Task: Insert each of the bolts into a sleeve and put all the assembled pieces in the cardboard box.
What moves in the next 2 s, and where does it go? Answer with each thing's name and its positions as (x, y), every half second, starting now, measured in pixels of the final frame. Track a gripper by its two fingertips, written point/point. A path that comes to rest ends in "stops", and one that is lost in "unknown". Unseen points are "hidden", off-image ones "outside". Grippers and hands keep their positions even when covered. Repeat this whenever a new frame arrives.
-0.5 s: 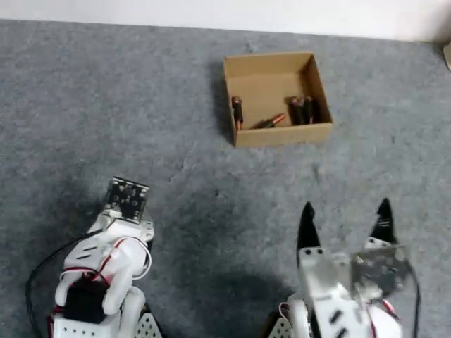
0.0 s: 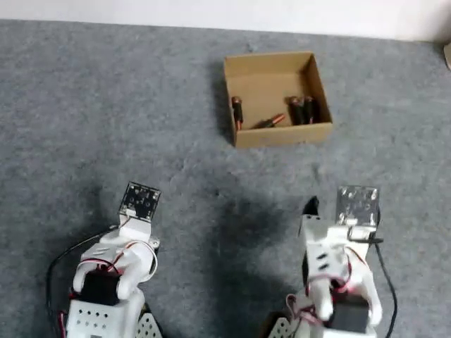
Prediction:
right gripper: (315, 196)/(361, 201) (317, 222)/(337, 227) (314, 238)/(325, 241) stops

